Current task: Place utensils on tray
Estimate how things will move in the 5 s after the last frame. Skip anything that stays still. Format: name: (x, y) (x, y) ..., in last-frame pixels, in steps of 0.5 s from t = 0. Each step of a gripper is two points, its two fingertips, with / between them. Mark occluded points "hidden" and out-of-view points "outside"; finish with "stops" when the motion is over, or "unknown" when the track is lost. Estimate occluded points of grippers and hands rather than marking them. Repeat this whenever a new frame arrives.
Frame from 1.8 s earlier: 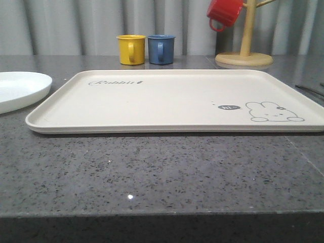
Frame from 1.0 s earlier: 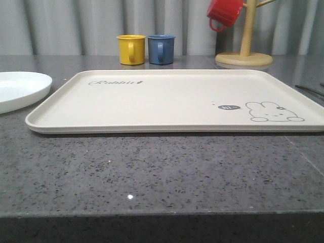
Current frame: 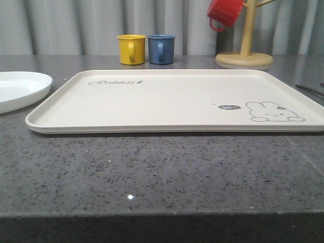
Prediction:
white plate: (1, 92) (1, 92) (1, 92) (1, 92) (1, 92) (3, 92) (55, 47) (135, 87) (134, 100) stops
left gripper: outside outside outside outside outside outside (24, 30)/(16, 34) (92, 75)/(84, 80) (100, 80)/(74, 88) (83, 20)/(51, 24) outside

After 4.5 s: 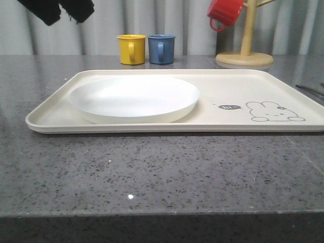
metal fork: (321, 94) (321, 94) (321, 94) (321, 94) (321, 94) (321, 94) (317, 90) (287, 66) (235, 90) (224, 101) (223, 102)
right gripper: outside outside outside outside (320, 89)/(323, 91) (316, 100)/(323, 103) (319, 96)/(321, 98) (277, 69)/(286, 71) (225, 88)/(233, 88) (211, 96)/(226, 97) (271, 71)/(295, 69)

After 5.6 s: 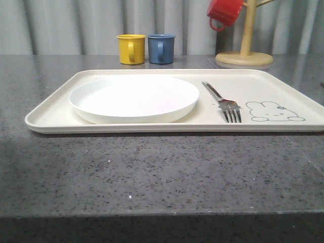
metal chopsticks: (323, 85) (323, 85) (321, 84) (261, 79) (258, 101) stops
metal spoon: hidden hidden hidden hidden hidden hidden hidden hidden hidden (321, 48) (300, 76)
right gripper: outside outside outside (258, 81)/(268, 83) (249, 96)/(267, 99) outside outside outside outside outside (275, 89)/(282, 91)

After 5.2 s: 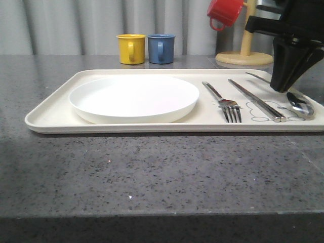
right gripper: (275, 89)/(282, 91) (265, 82)/(286, 85) outside outside outside outside outside outside outside outside outside

